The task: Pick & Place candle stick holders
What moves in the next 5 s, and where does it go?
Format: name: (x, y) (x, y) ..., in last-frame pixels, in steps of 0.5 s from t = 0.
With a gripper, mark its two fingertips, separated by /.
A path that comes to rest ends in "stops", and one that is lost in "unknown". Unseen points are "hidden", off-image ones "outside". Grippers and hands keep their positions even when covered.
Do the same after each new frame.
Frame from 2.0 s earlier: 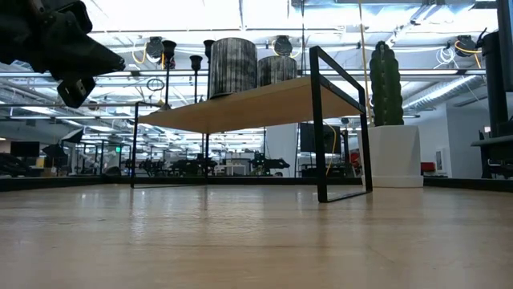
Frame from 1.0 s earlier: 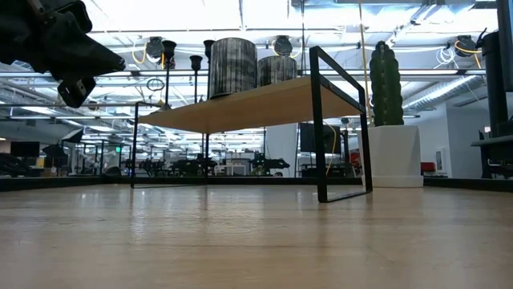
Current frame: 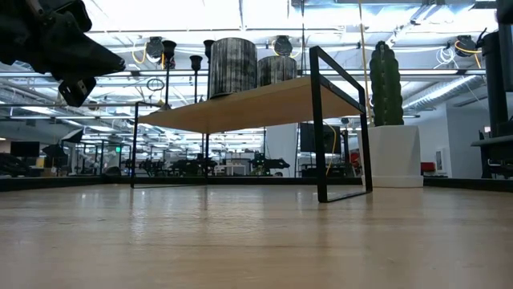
gray cylindrical holder with orange streak: (511, 3) (484, 3) (397, 18) (309, 34) (300, 46) (293, 56) (295, 56) (303, 57) stops
robot's left gripper: (123, 64)/(121, 60) (119, 47)/(118, 43) (106, 27)/(103, 23) (104, 34)/(101, 30) (103, 35)/(101, 31) (103, 36)/(101, 32) (103, 36)/(100, 32) (103, 41)/(100, 37) (101, 40)/(98, 36) (101, 40)/(98, 36) (119, 27)/(118, 23)
robot's right gripper: outside outside outside (306, 32)/(306, 32) (296, 53)/(296, 53) (291, 54)/(291, 54) (290, 54)/(290, 54) (289, 57)/(289, 59) (285, 42)/(285, 47) outside (242, 6)/(242, 6)

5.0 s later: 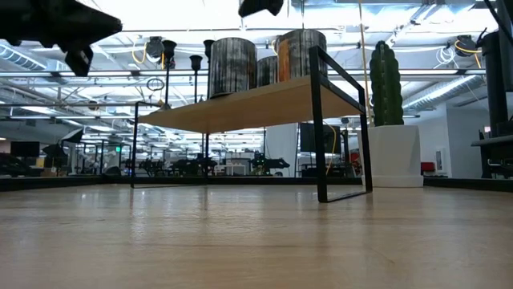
robot's left gripper: (119, 27)/(118, 23) (156, 41)/(155, 38) (196, 45)/(196, 42) (212, 65)/(213, 63) (215, 66)/(215, 64) (212, 54)/(212, 51) outside (160, 11)/(158, 7) (132, 31)/(130, 28) (119, 63)/(117, 60) (111, 58)/(109, 55)
robot's right gripper: (242, 6)/(242, 6) (279, 1)/(279, 1) outside outside outside outside outside outside (410, 11)/(410, 11) (413, 56)/(413, 56) (423, 36)/(423, 36)

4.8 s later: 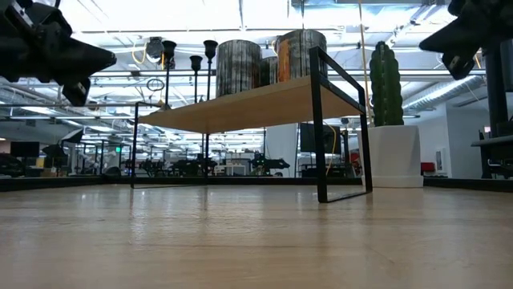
robot's left gripper: (115, 58)/(113, 54) (110, 56)/(108, 53) (110, 58)/(107, 55) (110, 59)/(108, 56) (110, 59)/(107, 56) (77, 40)/(72, 36) stops
robot's right gripper: (420, 42)/(420, 42) (417, 45)/(417, 46) (413, 77)/(413, 78) (413, 83)/(413, 83) (414, 88)/(414, 88) stops

